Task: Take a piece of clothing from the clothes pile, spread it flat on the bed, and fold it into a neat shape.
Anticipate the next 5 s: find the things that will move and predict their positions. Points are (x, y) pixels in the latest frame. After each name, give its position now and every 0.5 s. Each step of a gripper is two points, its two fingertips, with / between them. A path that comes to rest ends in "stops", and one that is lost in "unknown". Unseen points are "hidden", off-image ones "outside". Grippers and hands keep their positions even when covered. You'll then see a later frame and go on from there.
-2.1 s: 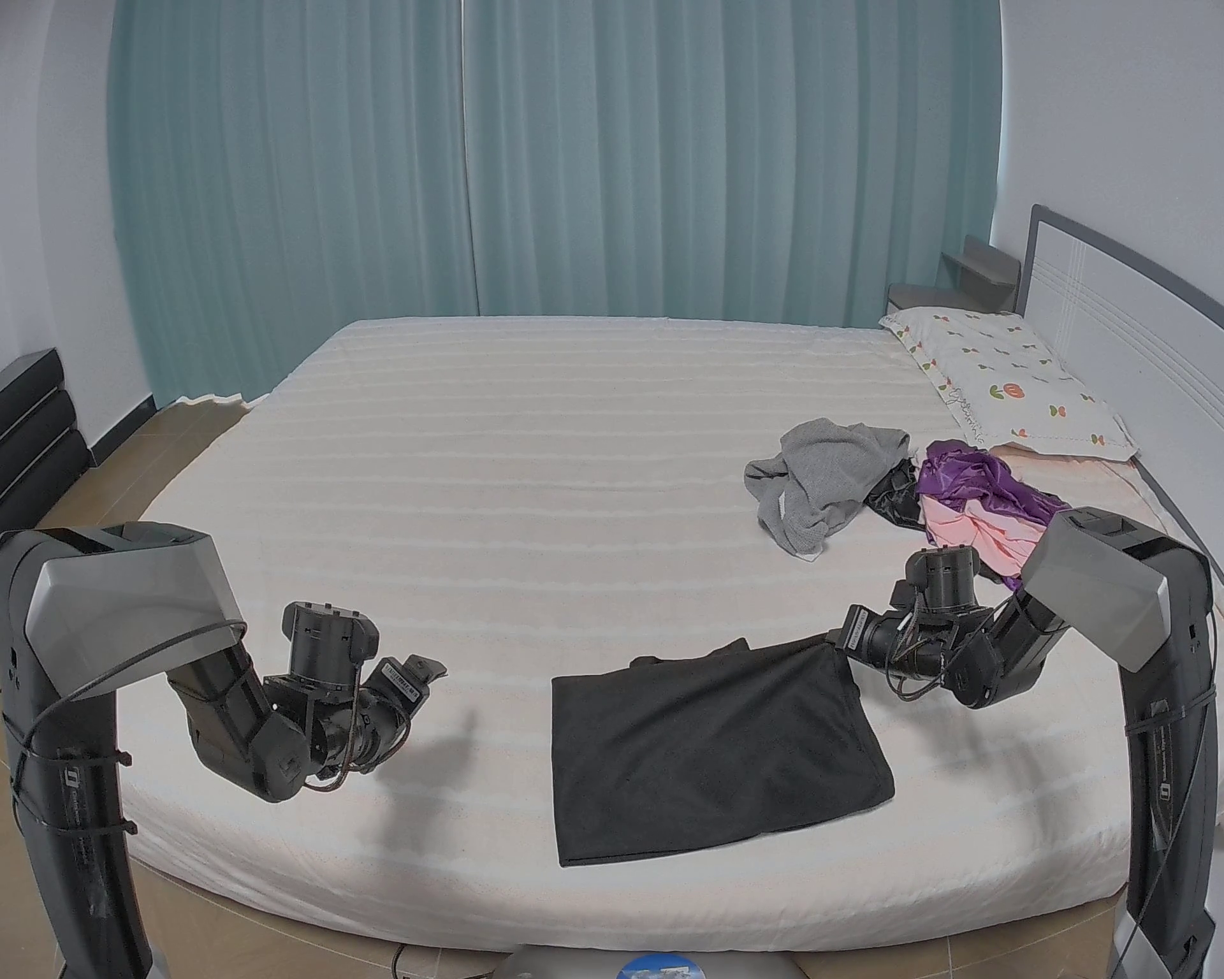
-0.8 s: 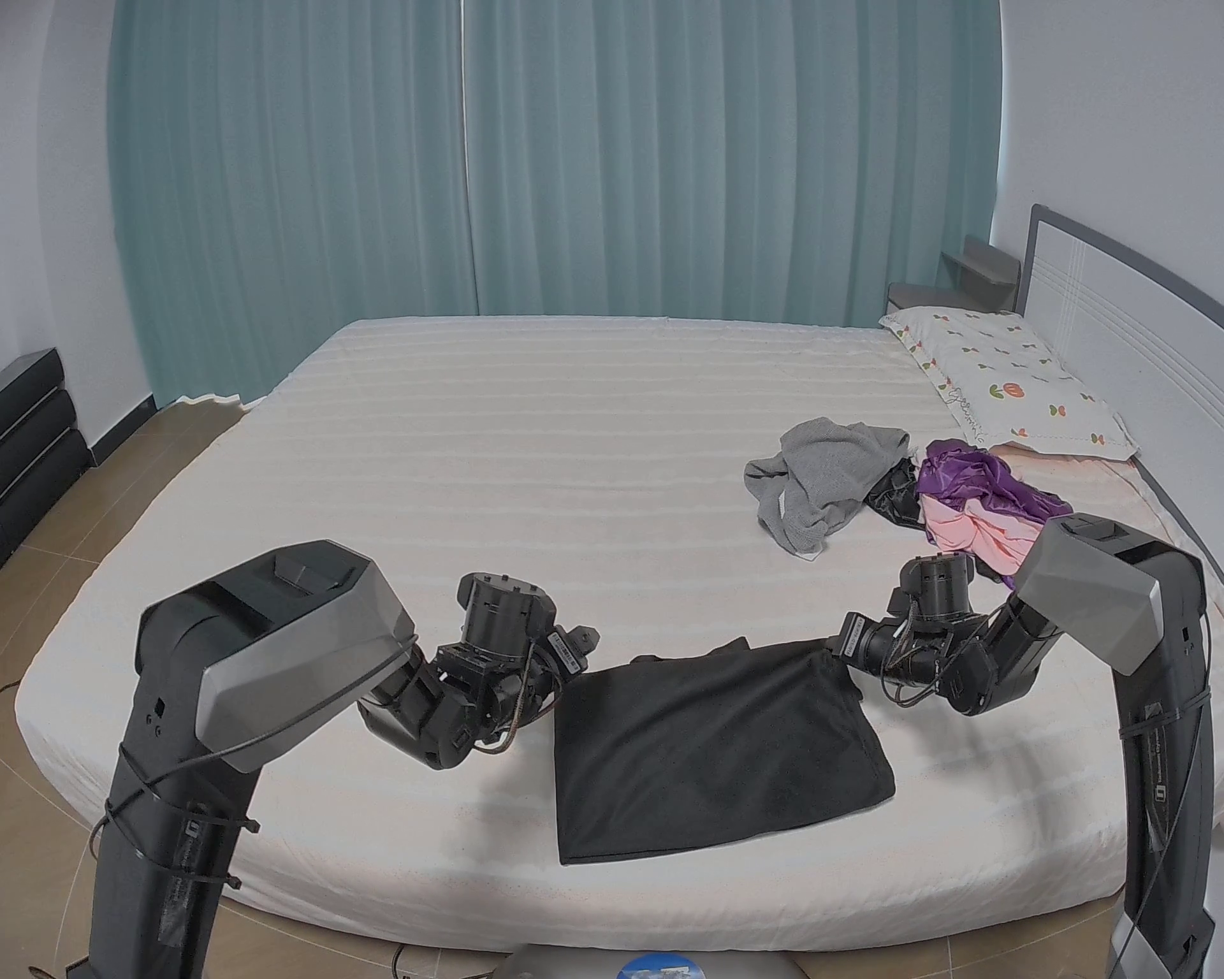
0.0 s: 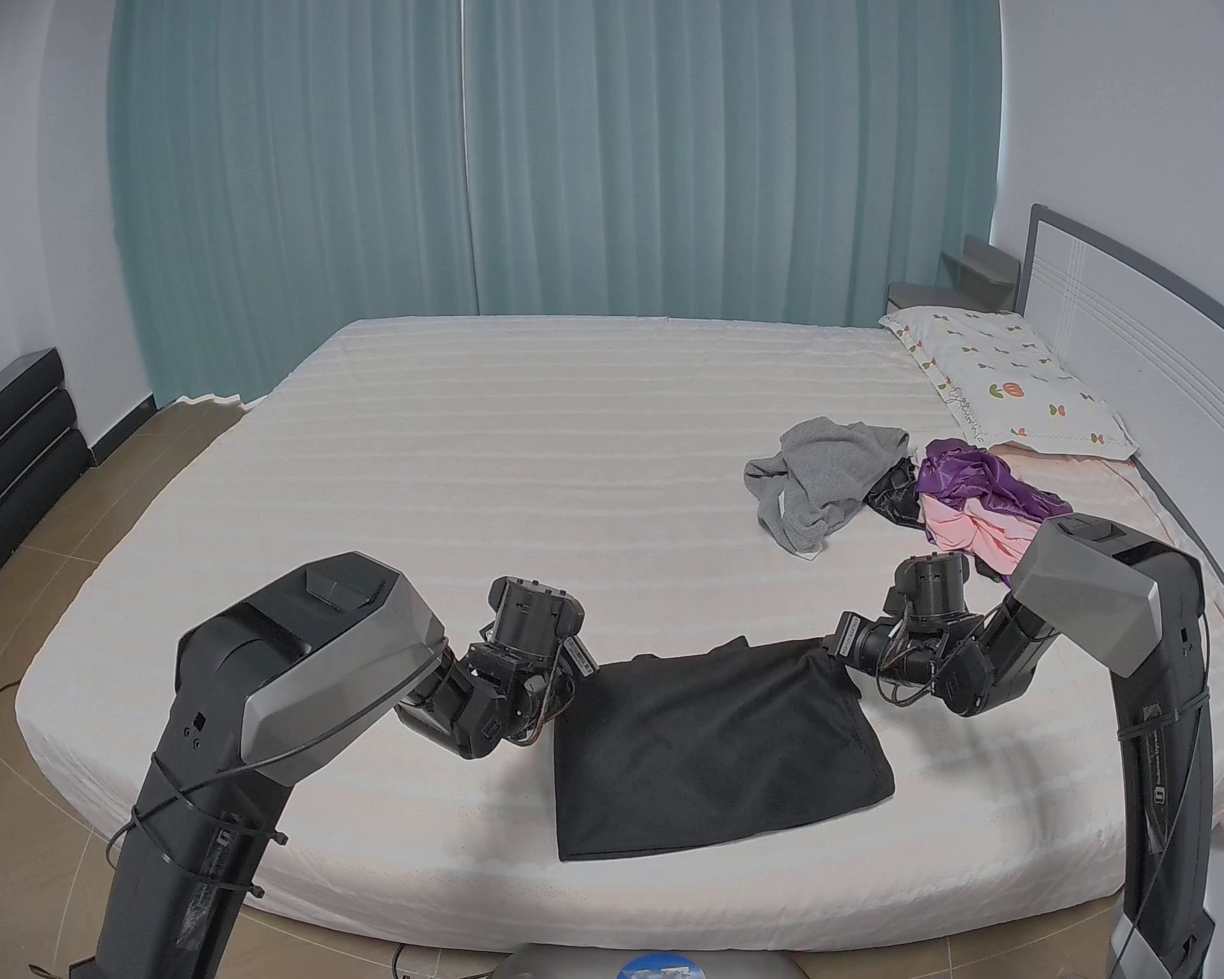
robot's left gripper: (559, 668)/(563, 665) (549, 637)/(552, 634) (545, 640)/(552, 634) (516, 668)/(572, 613) (489, 668)/(537, 603) stops
robot's right gripper: (827, 642)/(830, 644) (828, 631)/(831, 633) (816, 630)/(837, 640) (804, 614)/(862, 641) (822, 710)/(883, 727) (831, 757)/(890, 762) (876, 776)/(879, 776) (853, 763)/(901, 764) (817, 634)/(872, 666) (795, 622)/(847, 658) (825, 631)/(827, 634)

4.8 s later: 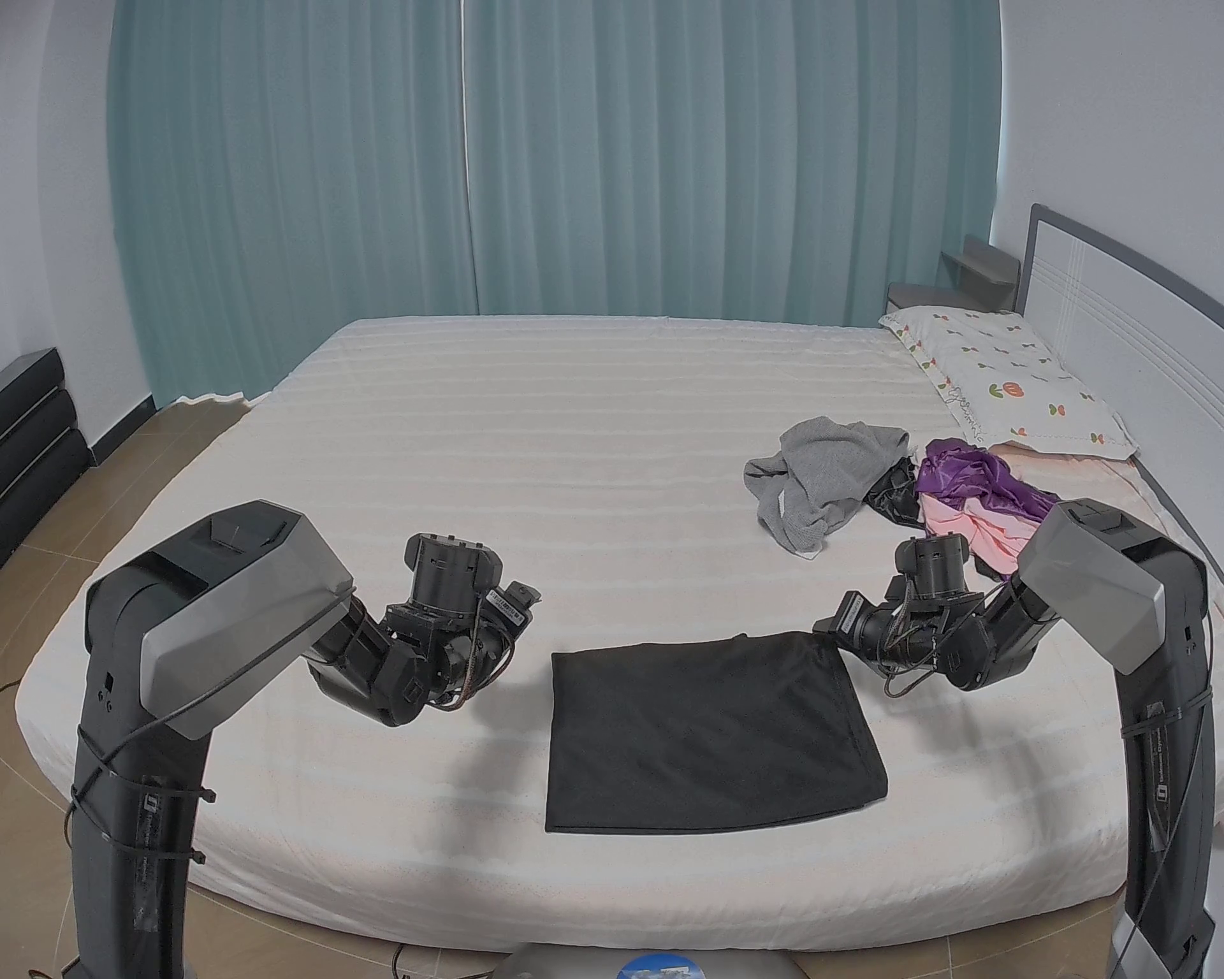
black folded garment: (710, 736) (710, 736) (710, 736) (710, 736) (703, 730) (692, 719) (681, 708) (648, 717) stops
robot's left gripper: (484, 663)/(534, 599) (483, 666)/(534, 603) (483, 675)/(537, 614) (510, 709)/(575, 658) (512, 707)/(576, 656) (511, 703)/(573, 648) (512, 700)/(573, 645) (484, 686)/(549, 635) (487, 693)/(551, 645) (512, 681)/(530, 667) (510, 679)/(515, 675)
robot's right gripper: (816, 629)/(829, 639) (833, 630)/(836, 632) (813, 615)/(861, 655) (813, 616)/(863, 657) stops

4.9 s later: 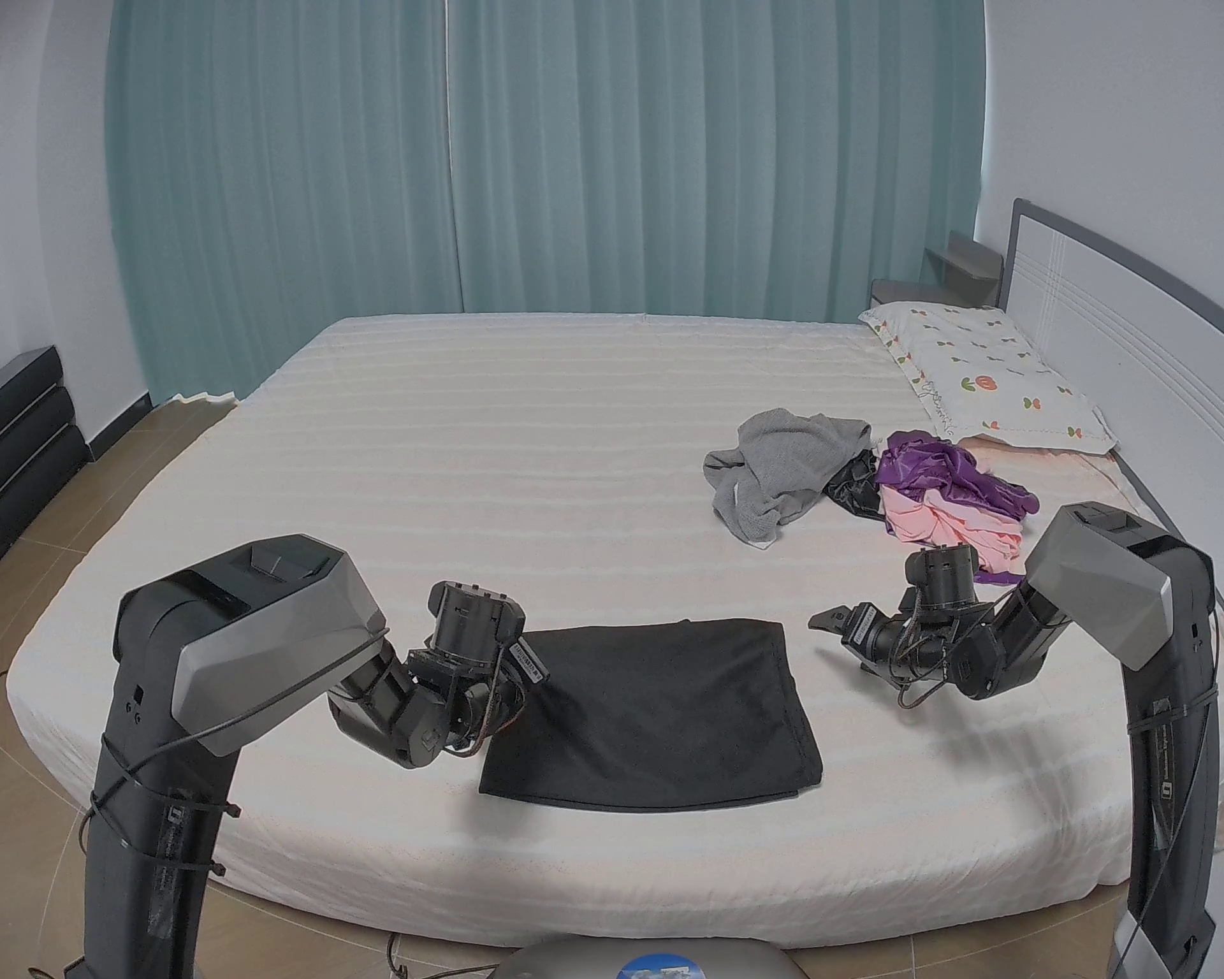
robot's left gripper: (514, 678)/(518, 675) (509, 676)/(513, 673) (503, 673)/(508, 669) (496, 668)/(501, 664) (496, 667)/(500, 664) (496, 665)/(500, 662) (500, 671)/(505, 668) (471, 689)/(533, 637) (435, 656)/(490, 593) (332, 561)/(397, 485) (130, 545)/(195, 466)
robot's right gripper: (813, 625)/(863, 665) (815, 623)/(865, 664) (815, 623)/(866, 664) (817, 622)/(868, 662) (816, 623)/(868, 663) (816, 624)/(868, 664) (814, 625)/(866, 664) (810, 625)/(863, 665) (815, 599)/(871, 640) (883, 524)/(944, 572) (1052, 529)/(1113, 555)

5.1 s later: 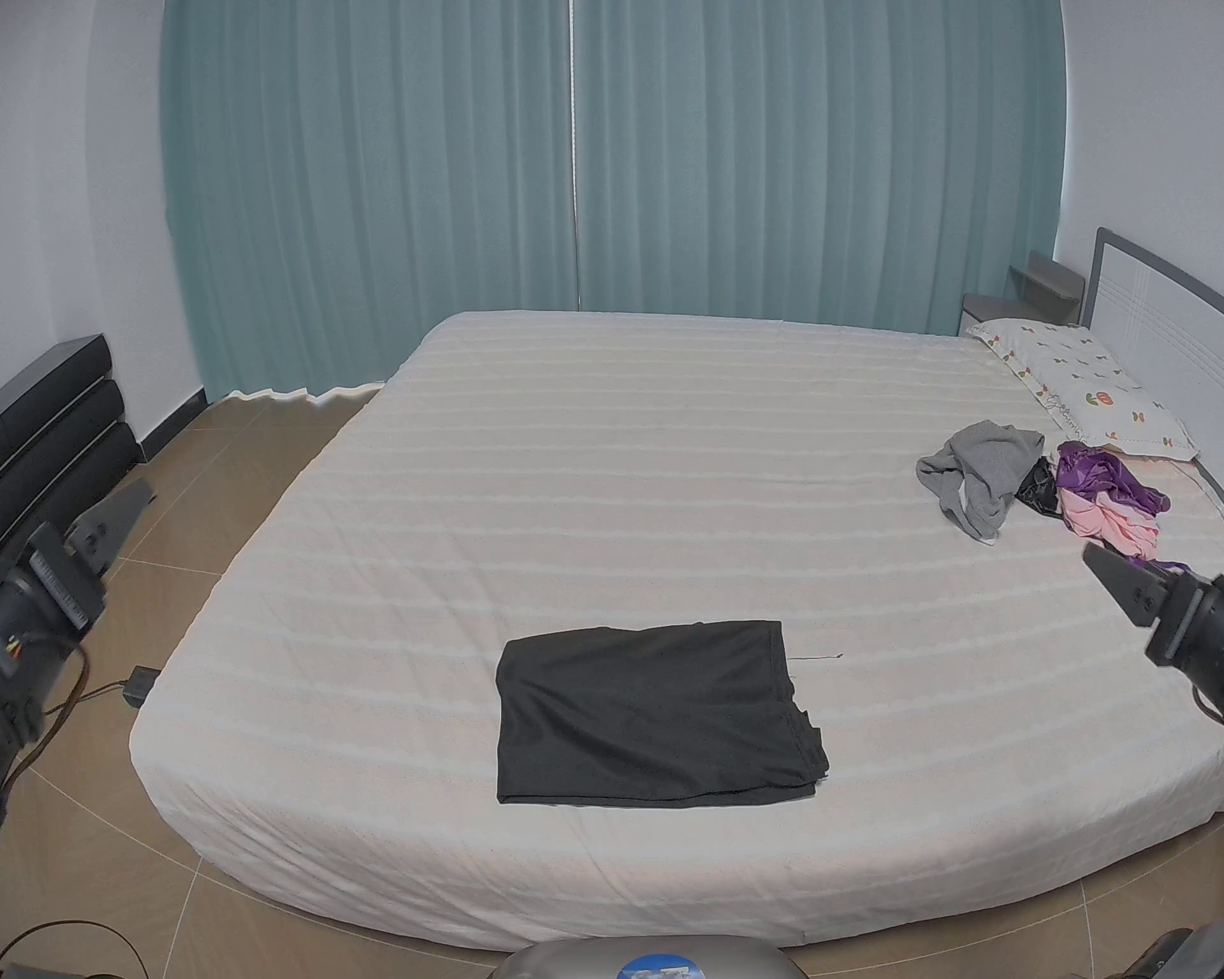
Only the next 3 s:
robot's left gripper: (85, 563)/(147, 491) outside outside outside (22, 801)/(83, 812) (46, 809)/(123, 844) (52, 813)/(132, 851)
robot's right gripper: (1087, 551)/(1145, 570) (1199, 703)/outside outside outside (1170, 802)/outside (1149, 824)/(1219, 771) (1164, 807)/outside

